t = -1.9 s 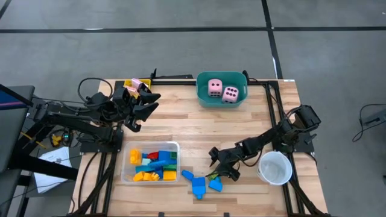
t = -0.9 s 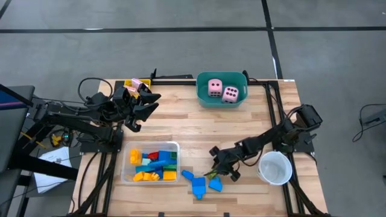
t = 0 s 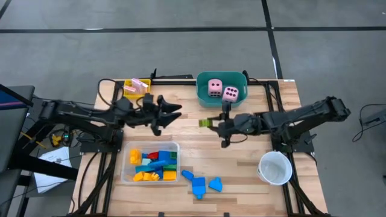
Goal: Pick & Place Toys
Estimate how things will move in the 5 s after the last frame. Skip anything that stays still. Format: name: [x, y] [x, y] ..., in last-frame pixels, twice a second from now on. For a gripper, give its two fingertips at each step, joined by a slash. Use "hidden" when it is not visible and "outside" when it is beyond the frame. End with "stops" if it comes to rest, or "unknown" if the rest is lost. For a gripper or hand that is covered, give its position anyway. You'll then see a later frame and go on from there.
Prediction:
lime green block: [205, 123] [204, 112] [204, 113] [204, 113] [205, 114] [199, 122] [175, 143] [163, 163] [168, 171] [171, 173] [172, 174]
robot's left gripper: [181, 107]/[180, 114] [190, 112]/[190, 118] [199, 113]/[200, 116] [206, 112]/[207, 114] [206, 114]/[207, 115] [203, 114]/[204, 116] [174, 143]/[175, 146] [162, 162]/[162, 165] [168, 169]/[168, 173] [168, 169]/[169, 176] [171, 165]/[171, 175]
robot's right gripper: [208, 126]/[208, 121] [206, 115]/[207, 109] [206, 115]/[207, 109] [207, 116]/[207, 110] [207, 117]/[207, 110] [207, 120]/[209, 108] [223, 104]/[228, 92] [225, 103]/[230, 91] [225, 103]/[230, 92] [225, 104]/[230, 92] [227, 131]/[229, 121]

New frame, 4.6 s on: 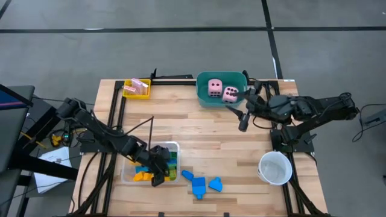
robot's left gripper: [168, 169]/[169, 176] [172, 163]/[171, 173] [167, 146]/[162, 159] stops
robot's right gripper: [226, 105]/[230, 94] [227, 140]/[228, 130] [230, 181]/[231, 166] [221, 191]/[222, 173] [213, 188]/[214, 170] [215, 191]/[216, 175] [218, 189]/[218, 174] [219, 186]/[219, 175] [219, 180]/[218, 171] [214, 182]/[212, 170] [213, 183]/[209, 166]

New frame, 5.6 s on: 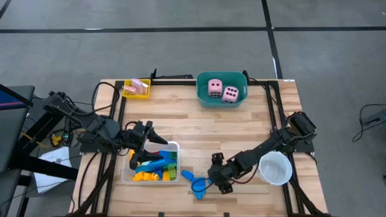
small blue sloped block: [214, 182] hidden hidden hidden [218, 123] [213, 120] [207, 117] [200, 116] [198, 115] [198, 115] [195, 119]
robot's left gripper: [168, 144]/[164, 157] [168, 144]/[164, 157] [168, 144]/[164, 157] [168, 142]/[165, 154] [173, 128]/[174, 139] [198, 117]/[200, 120] [200, 116]/[202, 117] [199, 117]/[202, 119] [199, 118]/[201, 119] [199, 118]/[201, 118] [197, 120]/[199, 121]
robot's right gripper: [215, 184]/[211, 168] [214, 184]/[210, 169] [215, 182]/[212, 172] [220, 170]/[217, 159] [217, 136]/[218, 124] [209, 122]/[211, 110] [203, 120]/[204, 107] [195, 122]/[195, 109] [196, 121]/[196, 108] [196, 121]/[196, 109] [201, 118]/[203, 101]

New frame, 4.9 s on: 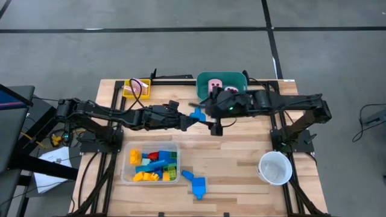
small blue sloped block: [197, 115] [186, 135] [175, 155] [165, 156] [164, 157] [168, 158] [169, 159] stops
robot's left gripper: [198, 119]/[200, 120] [195, 136]/[196, 138] [179, 163]/[179, 166] [159, 155]/[160, 158] [163, 159]/[165, 163] [165, 158]/[167, 162] [165, 158]/[168, 163] [165, 155]/[170, 168] [169, 140]/[171, 153] [168, 124]/[170, 142] [168, 122]/[170, 140]
robot's right gripper: [199, 121]/[200, 104] [212, 100]/[218, 84] [216, 98]/[222, 82] [215, 98]/[221, 82] [215, 99]/[221, 83] [215, 99]/[221, 83] [215, 99]/[221, 83] [216, 101]/[221, 86] [208, 142]/[209, 127] [201, 173]/[203, 158] [194, 187]/[194, 170]

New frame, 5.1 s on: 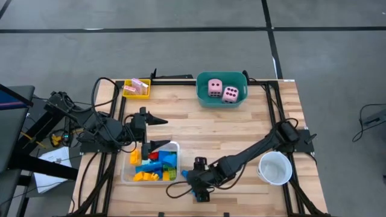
large blue block: [198, 187] hidden hidden [210, 175] [212, 171] stops
robot's left gripper: [168, 122]/[170, 140] [168, 123]/[170, 141] [169, 121]/[171, 139] [171, 123]/[173, 140] [176, 131]/[177, 149] [176, 131]/[177, 149] [176, 131]/[177, 148] [177, 131]/[176, 147] [180, 134]/[180, 150] stops
robot's right gripper: [193, 190]/[193, 173] [195, 195]/[194, 178] [196, 196]/[195, 180] [209, 182]/[208, 169] [212, 176]/[219, 164] [206, 170]/[216, 161] [206, 177]/[216, 168] [210, 180]/[219, 170] [208, 179]/[217, 169] stops

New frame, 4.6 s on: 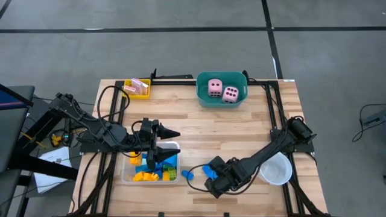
large blue block: [212, 172] [212, 172] [212, 173] [211, 174] [211, 174] [210, 173] [206, 169] [197, 159] [199, 167] [196, 166] [195, 155]
robot's left gripper: [180, 135]/[180, 150] [180, 135]/[180, 150] [180, 135]/[180, 150] [180, 135]/[180, 150] [181, 136]/[180, 152] [181, 136]/[180, 152] [181, 136]/[180, 152] [181, 137]/[180, 153] [179, 150]/[174, 169] [181, 152]/[178, 169] [184, 150]/[184, 160]
robot's right gripper: [210, 180]/[222, 169] [206, 176]/[219, 167] [205, 175]/[218, 166] [205, 176]/[218, 167] [204, 175]/[217, 167] [205, 174]/[215, 167] [202, 170]/[212, 163] [191, 164]/[198, 153] [196, 180]/[195, 164] [193, 176]/[190, 160] [192, 164]/[191, 149]

